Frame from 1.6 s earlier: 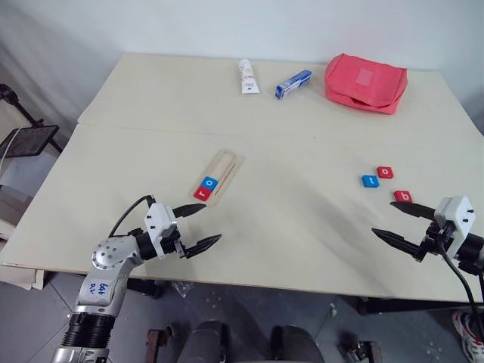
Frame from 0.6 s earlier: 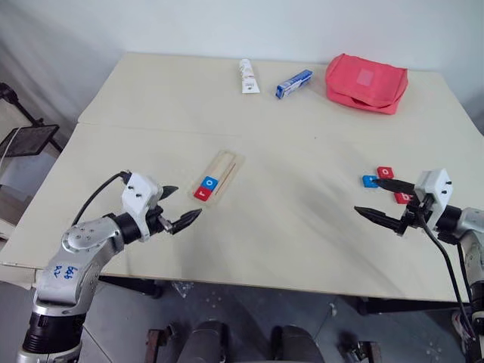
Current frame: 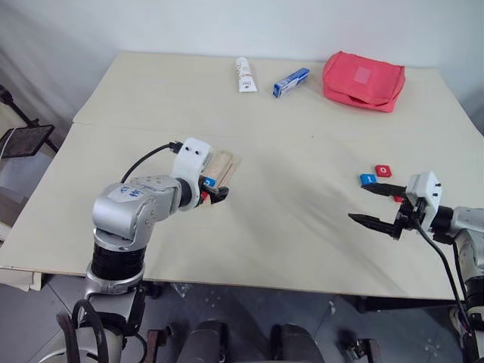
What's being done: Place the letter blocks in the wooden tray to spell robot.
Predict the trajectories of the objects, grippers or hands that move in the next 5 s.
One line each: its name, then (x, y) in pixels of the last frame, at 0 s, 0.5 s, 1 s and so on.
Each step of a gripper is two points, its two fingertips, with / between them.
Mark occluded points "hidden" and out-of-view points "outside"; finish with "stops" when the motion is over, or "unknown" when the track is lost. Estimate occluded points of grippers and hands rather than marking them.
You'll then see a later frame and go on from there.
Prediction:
wooden tray: (215, 178) (216, 177) (218, 177) (218, 177) (217, 177) (217, 177) (217, 177) (216, 176) (236, 165) (276, 182) (301, 213)
red letter r block: (200, 194) (202, 194) (203, 194) (203, 194) (203, 194) (204, 194) (202, 194) (201, 194) (213, 178) (245, 187) (267, 212)
blue letter o block: (207, 183) (208, 183) (210, 183) (210, 183) (210, 183) (211, 182) (210, 182) (209, 182) (224, 170) (260, 184) (283, 211)
left gripper: (199, 178)/(228, 189) (196, 182)/(223, 192) (194, 185)/(218, 195) (193, 187)/(215, 196) (193, 187)/(212, 196) (194, 188)/(210, 197) (194, 188)/(213, 196) (194, 188)/(216, 195) (209, 171)/(228, 186) (245, 178)/(258, 201) (270, 202)/(277, 227)
right gripper: (361, 186)/(348, 215) (361, 191)/(348, 219) (361, 196)/(348, 224) (362, 197)/(348, 225) (364, 197)/(350, 225) (366, 197)/(351, 224) (366, 197)/(351, 224) (366, 197)/(350, 224) (366, 194)/(350, 221) (370, 201)/(354, 229) (379, 211)/(365, 243)

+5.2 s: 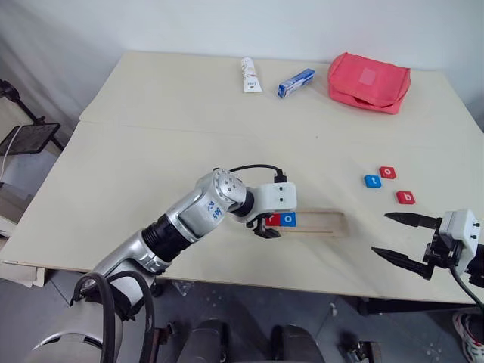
red letter b block: (405, 197) (405, 197) (405, 197) (404, 197) (403, 197) (403, 197) (403, 197) (402, 196) (400, 195) (400, 199) (390, 214)
left gripper: (275, 209)/(281, 235) (281, 211)/(285, 240) (285, 189)/(286, 225) (274, 183)/(275, 221) (258, 183)/(259, 223) (253, 188)/(253, 227) (248, 200)/(244, 239) (247, 201)/(245, 241) (247, 202)/(245, 242) stops
right gripper: (384, 215)/(371, 247) (386, 221)/(370, 252) (406, 211)/(378, 233) (420, 206)/(385, 218) (427, 203)/(389, 207) (416, 206)/(380, 209) (417, 206)/(382, 209) (414, 201)/(385, 203) (411, 197)/(389, 198) (410, 199)/(390, 199) (402, 212)/(375, 214)

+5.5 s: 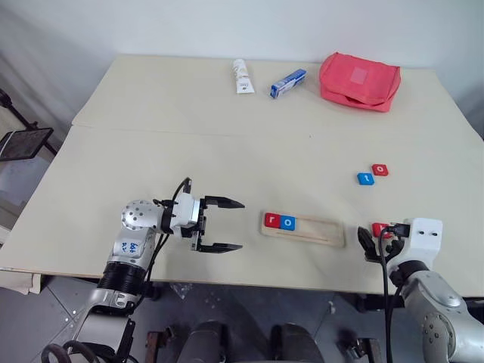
red letter b block: (381, 230) (381, 230) (382, 230) (381, 229) (345, 218) (322, 218) (306, 222) stops
left gripper: (245, 206)/(243, 247) (248, 209)/(247, 250) (243, 216)/(244, 257) (242, 215)/(243, 257) (244, 212)/(244, 252) (244, 212)/(245, 251) stops
right gripper: (393, 226)/(359, 228) (390, 217)/(366, 238) (383, 217)/(375, 247) (379, 220)/(374, 238) (342, 208)/(338, 225) (319, 209)/(315, 225) (303, 213)/(300, 229) (310, 220)/(307, 231) (316, 228)/(315, 233) (311, 224)/(309, 228) (311, 227)/(310, 230)

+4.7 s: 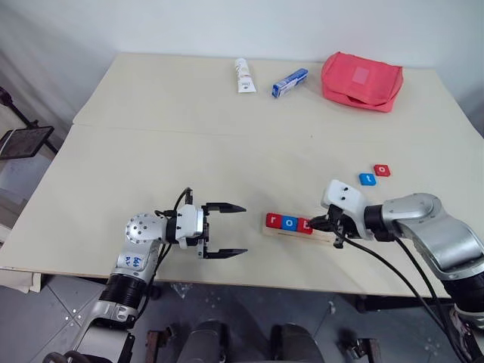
red letter o block: (382, 170) (382, 170) (382, 170) (386, 172) (384, 172) (386, 172) (383, 171) (380, 169) (381, 169) (384, 169) (387, 162)
right gripper: (309, 222)/(307, 225) (313, 230)/(312, 234) (312, 225)/(311, 228) (349, 209)/(344, 215) (404, 201)/(373, 213) (416, 196)/(384, 205) (412, 180)/(381, 186) (407, 160)/(377, 163) (401, 163)/(372, 166) (395, 167)/(377, 169) (397, 161)/(379, 163)

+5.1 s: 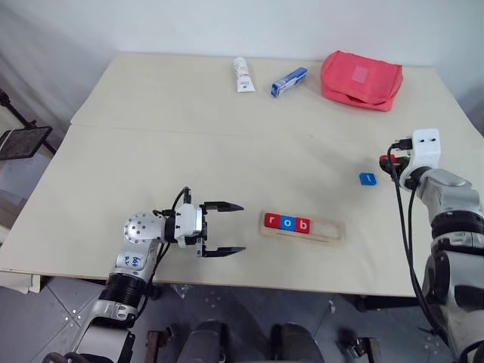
red letter o block: (388, 160) (395, 200) (382, 230) (383, 232) (384, 233) (385, 234) (369, 226) (349, 217) (324, 225) stops
right gripper: (398, 160)/(380, 162) (404, 199)/(385, 201) (392, 229)/(372, 229) (398, 228)/(366, 225) (395, 224)/(371, 236) (392, 219)/(376, 246) (371, 214)/(361, 236) (348, 209)/(343, 225) (321, 215)/(318, 234) (319, 215)/(317, 240) (315, 208)/(309, 237)

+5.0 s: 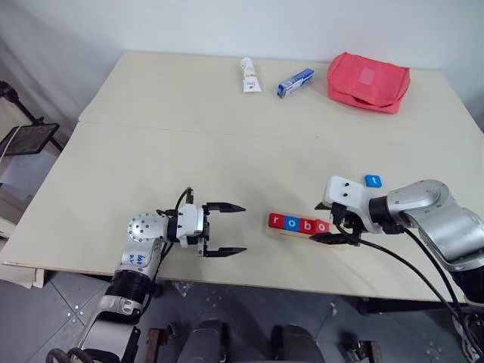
wooden tray: (307, 230) (307, 230) (307, 230) (308, 230) (305, 229) (303, 228) stops
blue letter o block: (291, 224) (292, 224) (292, 224) (292, 223) (289, 223) (288, 223) stops
red letter b block: (307, 226) (307, 226) (307, 226) (307, 226) (304, 225) (303, 225) stops
red letter o block: (321, 227) (321, 228) (326, 231) (326, 230) (321, 228) (318, 227) stops
right gripper: (315, 208)/(309, 237) (311, 218)/(311, 222) (312, 217)/(312, 220) (333, 225)/(331, 229) (330, 226)/(329, 229) (342, 213)/(338, 219) (385, 201)/(363, 210) (399, 190)/(367, 198) (387, 177)/(357, 181) (382, 179)/(358, 181) (381, 185)/(361, 186)

